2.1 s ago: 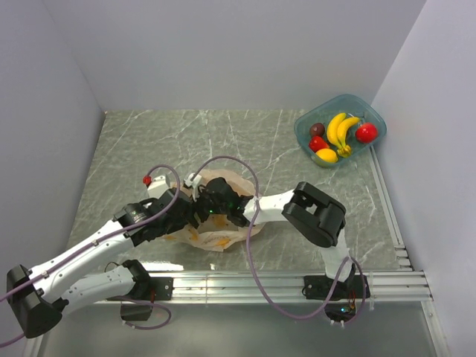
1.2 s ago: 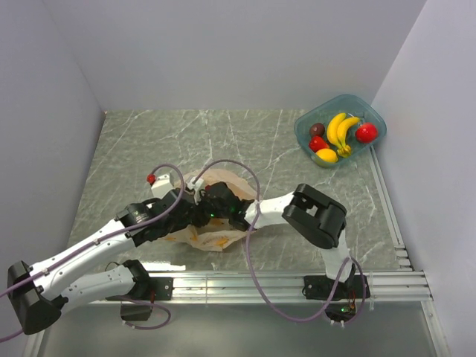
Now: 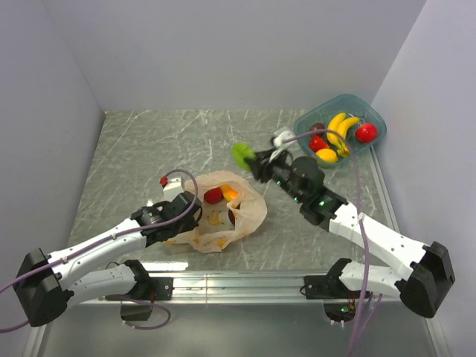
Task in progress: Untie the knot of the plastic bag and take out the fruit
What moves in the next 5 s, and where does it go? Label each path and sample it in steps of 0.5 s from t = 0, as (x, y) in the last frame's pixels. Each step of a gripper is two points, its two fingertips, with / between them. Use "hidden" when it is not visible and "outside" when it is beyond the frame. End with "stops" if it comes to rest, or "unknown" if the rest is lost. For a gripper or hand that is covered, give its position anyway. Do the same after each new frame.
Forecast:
translucent orange plastic bag: (218, 211) (219, 211) (221, 210) (222, 211) (223, 213) (224, 211) (228, 208) (230, 208) (232, 208) (237, 207) (237, 207)
green starfruit: (244, 156) (297, 137) (315, 132) stops
dark purple oval fruit: (234, 216) (235, 215) (238, 214) (240, 212) hidden hidden hidden hidden hidden (271, 149) (325, 137)
small red and yellow fruit: (213, 196) (215, 195) (216, 194) (218, 195) (221, 197) hidden hidden hidden hidden hidden (228, 193)
orange-yellow mango: (231, 195) (232, 194) (234, 192) (235, 192) hidden hidden hidden hidden hidden (248, 189) (247, 189)
robot's left gripper: (192, 220)/(192, 220) (194, 219)/(194, 219) (198, 218)/(198, 218) (202, 221)/(202, 221) (203, 223)/(203, 223) (204, 225)/(204, 225) (207, 226)/(207, 226) stops
robot's right gripper: (245, 157)/(252, 153) (318, 121)/(325, 124) (313, 114)/(331, 122) (232, 149)/(249, 141) (222, 217)/(232, 209) (237, 210)/(254, 201) (244, 206)/(264, 197) (239, 205)/(255, 198) (232, 206)/(246, 197) (256, 157)/(272, 152) (321, 127)/(335, 136)

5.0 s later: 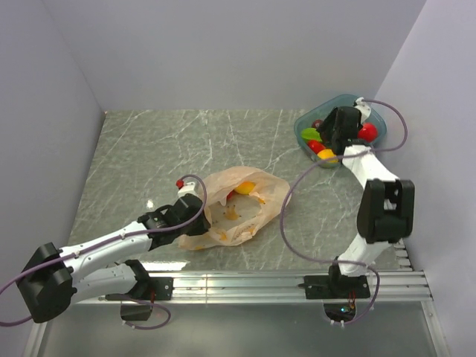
translucent orange plastic bag: (237, 207) (237, 207) (237, 207) (232, 203) (232, 196) stops
small red and yellow fruit: (228, 193) (228, 193) (228, 193) (223, 193) (223, 193) (223, 194) (223, 187) (261, 149) hidden (353, 141) hidden
robot's left gripper: (209, 225)/(209, 225) (209, 226)/(209, 226) (208, 226)/(208, 226) (208, 210)/(208, 210) stops
robot's right gripper: (322, 126)/(336, 136) (323, 116)/(341, 129) (251, 153)/(268, 146) (226, 205)/(237, 190) (217, 195)/(230, 181) (214, 199)/(226, 187) (215, 196)/(226, 184) (240, 155)/(256, 144) (333, 116)/(349, 124) (353, 118)/(368, 131) (336, 118)/(355, 129)

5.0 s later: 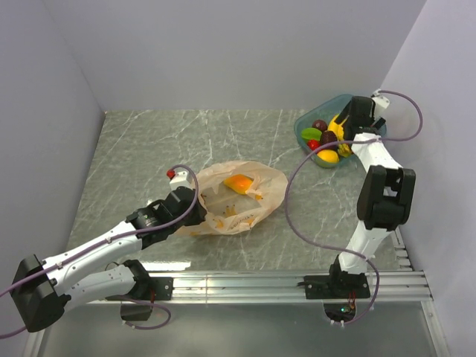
translucent orange plastic bag: (235, 197) (235, 198) (237, 193) (237, 187) (233, 190) (235, 194) (236, 195) (235, 197) (234, 197) (234, 197) (229, 207)
orange-yellow mango: (240, 184) (240, 184) (245, 184) (246, 182) (242, 181) (232, 178) (260, 137) (321, 116) (325, 122) (316, 124) (316, 124)
robot's left gripper: (205, 211)/(205, 211) (206, 211)/(207, 211) (210, 200)/(211, 200) (211, 202)/(211, 201) (211, 202)/(212, 202) (210, 207)/(210, 207) (208, 211)/(208, 211) (205, 213)/(205, 213) (205, 213)/(205, 213) (204, 212)/(204, 212) (196, 216)/(196, 216)
robot's right gripper: (344, 119)/(362, 132) (253, 139)/(272, 130) (225, 186)/(236, 169) (235, 185)/(246, 168) (234, 189)/(241, 176) (229, 192)/(236, 178) (240, 158)/(249, 144) (321, 100)/(338, 105) (324, 105)/(340, 115) (314, 108)/(332, 116) (217, 176)/(228, 164)

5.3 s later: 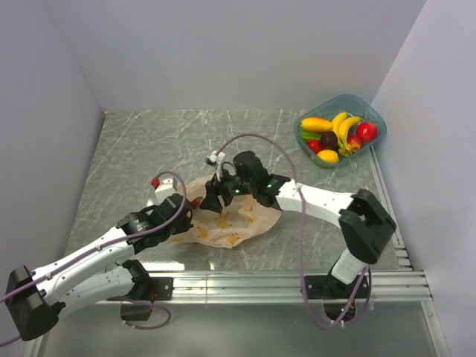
translucent orange plastic bag: (226, 213) (222, 206) (235, 203) (238, 204) (228, 211) (216, 218) (214, 217) (211, 216) (206, 214) (217, 197) (227, 194)
dark red apple: (195, 202) hidden hidden hidden hidden hidden hidden hidden hidden hidden (225, 181)
robot's left gripper: (189, 219)/(189, 219) (189, 210)/(189, 210) (205, 207)/(205, 207) (213, 200)/(213, 200) (194, 224)/(194, 224) (191, 236)/(191, 236) (194, 238)/(194, 238) (191, 233)/(192, 233) (185, 231)/(185, 231) (199, 189)/(199, 189) (206, 199)/(206, 199)
robot's right gripper: (200, 206)/(207, 195) (192, 209)/(203, 199) (203, 209)/(217, 201) (200, 212)/(212, 201) (189, 225)/(202, 211) (185, 233)/(196, 218) (178, 227)/(187, 217) (191, 220)/(191, 220) (205, 211)/(205, 211) (210, 209)/(225, 202) (216, 204)/(233, 201)

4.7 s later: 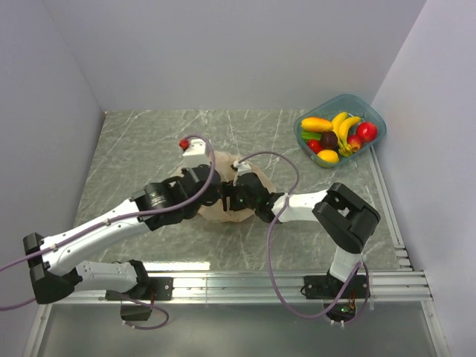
translucent orange plastic bag: (226, 187) (228, 197) (227, 201) (227, 198) (214, 199) (211, 201) (210, 202) (211, 200) (214, 197) stops
dark red apple: hidden (225, 181) hidden hidden (199, 198) hidden (205, 197) (239, 163) (313, 132) (348, 132) (348, 138)
robot's left gripper: (216, 182)/(216, 182) (199, 203)/(199, 203) (199, 215)/(199, 215) (197, 212)/(197, 212) (191, 220)/(191, 220) (191, 224)/(191, 224) (190, 225)/(190, 225) (188, 222)/(188, 222) (188, 215)/(188, 215) stops
robot's right gripper: (215, 203)/(231, 199) (217, 204)/(234, 201) (217, 204)/(235, 197) (197, 196)/(213, 186) (187, 196)/(204, 185) (187, 205)/(204, 195) (196, 208)/(212, 197) (209, 188)/(226, 175) (319, 114)/(339, 124) (347, 119)/(362, 133) (345, 119)/(361, 134)

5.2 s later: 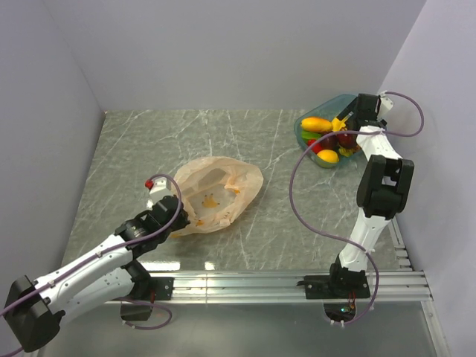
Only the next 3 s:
translucent orange plastic bag: (215, 196) (213, 195) (212, 187) (144, 165) (119, 168) (114, 173) (114, 174)
dark red apple: (347, 139) (343, 148) stops
robot's left gripper: (186, 213)/(186, 213) (185, 212)/(185, 212) (178, 197)/(178, 197) (123, 162)/(124, 161) (99, 191)/(123, 173) (49, 205)/(79, 186) (27, 224)/(56, 207)
robot's right gripper: (345, 118)/(361, 134) (340, 131)/(356, 147) (345, 118)/(364, 136) (336, 124)/(360, 136) (338, 162)/(363, 169) (351, 181)/(379, 185) (352, 179)/(381, 184)

